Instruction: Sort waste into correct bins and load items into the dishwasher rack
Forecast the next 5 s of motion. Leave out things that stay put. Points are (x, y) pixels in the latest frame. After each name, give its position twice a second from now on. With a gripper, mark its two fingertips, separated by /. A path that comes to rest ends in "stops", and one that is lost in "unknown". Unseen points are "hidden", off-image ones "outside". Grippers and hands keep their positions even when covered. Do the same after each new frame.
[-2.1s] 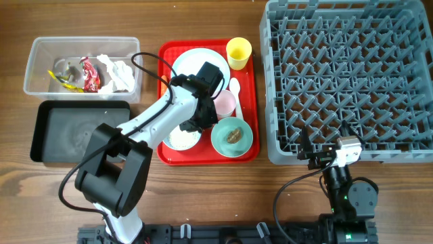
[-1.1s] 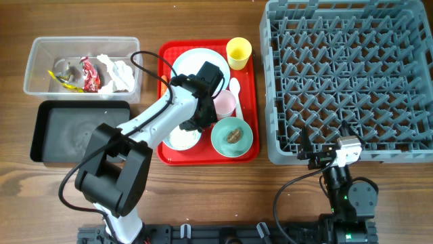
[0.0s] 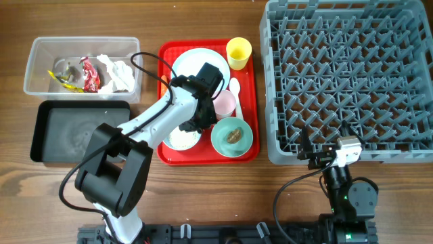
light blue bowl: (182, 131) (181, 131) (180, 131) (180, 130) (180, 129) (182, 129) (181, 130) (179, 131) (177, 133) (176, 130) (147, 124)
white rice: (182, 134) (181, 134) (180, 133) (180, 132) (180, 132) (182, 132) (181, 132) (179, 134) (177, 135) (176, 132) (147, 127)
robot's left gripper: (197, 126)/(202, 125) (198, 125)/(201, 125) (199, 125)/(199, 125) (197, 125)/(197, 125) (199, 123)/(199, 123) (200, 124)/(203, 124) (199, 126)/(203, 126) (200, 127)/(200, 127) (197, 131)/(197, 131) (196, 128)/(196, 128) (182, 122)/(182, 122)

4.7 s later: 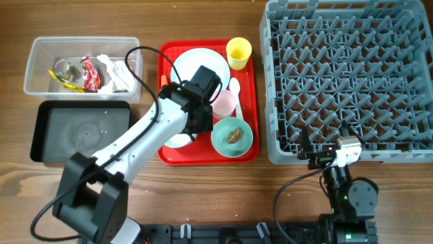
light blue bowl: (175, 129) (127, 122) (82, 117) (55, 122) (66, 119) (70, 125) (82, 115) (71, 110) (67, 117) (67, 125) (65, 125)
white rice: (175, 131) (127, 124) (82, 120) (54, 125) (64, 124) (68, 130) (79, 123) (73, 128) (75, 142) (72, 146) (72, 147)
robot's left gripper: (196, 125)/(196, 125) (161, 111)/(161, 111) (92, 99)/(92, 99) (60, 102)/(60, 102) (74, 107)/(74, 107) (79, 112)/(79, 112) (89, 108)/(89, 108) (74, 107)/(74, 107) (65, 117)/(65, 117) (64, 126)/(64, 126) (60, 123)/(60, 123)

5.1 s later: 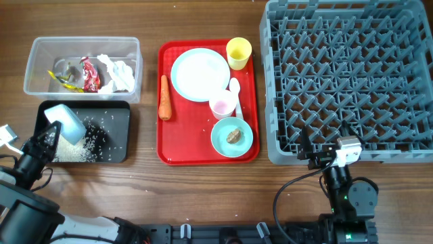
light blue bowl: (65, 124) (63, 123) (63, 121) (69, 118) (71, 114) (90, 97) (153, 101) (174, 122) (185, 132) stops
robot's left gripper: (60, 123)/(60, 123) (57, 122)/(57, 122) (54, 120)/(54, 120) (61, 115)/(61, 115) (60, 112)/(60, 112) (91, 83)/(91, 83) (172, 99)/(172, 99) (198, 125)/(198, 125) (200, 130)/(201, 130) (197, 128)/(207, 128) (166, 75)/(198, 73)

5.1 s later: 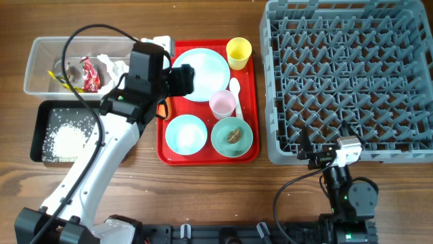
orange carrot: (164, 98) (164, 98) (164, 98) (165, 98) (167, 97) (168, 97) (166, 92) (143, 86) (88, 105) (65, 121) (71, 126)
robot's left gripper: (169, 72)/(192, 71) (162, 95)/(183, 92) (160, 100)/(180, 97) (158, 100)/(175, 98) (161, 100)/(176, 98) (165, 101)/(172, 99) (165, 95)/(171, 94) (150, 80)/(157, 78) (76, 111)/(82, 104) (60, 126)/(64, 119) (73, 131)/(76, 124)

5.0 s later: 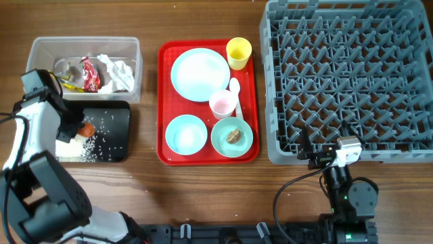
orange carrot: (71, 126) (73, 130) (76, 133) (80, 131) stops
robot's left gripper: (73, 131)/(76, 124) (75, 137)/(78, 130) (79, 140)/(82, 131) (66, 123)/(69, 113) (126, 79)/(135, 72) (217, 98)/(228, 99) (231, 126)/(242, 128) (229, 128)/(240, 131) (233, 135)/(244, 138) (229, 136)/(242, 140) (231, 137)/(240, 139)

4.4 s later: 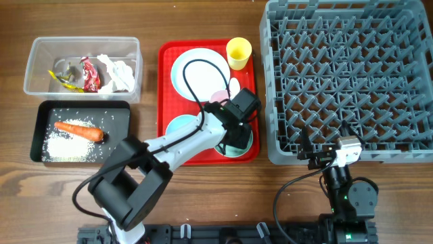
robot's left gripper: (229, 135)/(243, 139) (230, 136)/(240, 140) (233, 137)/(236, 138) (228, 127)/(231, 128) (149, 108)/(151, 107) (59, 118)/(60, 117) (44, 136)/(45, 135) (44, 153)/(57, 133) (53, 104)/(67, 85) (136, 97)/(163, 84) (180, 100)/(207, 95)

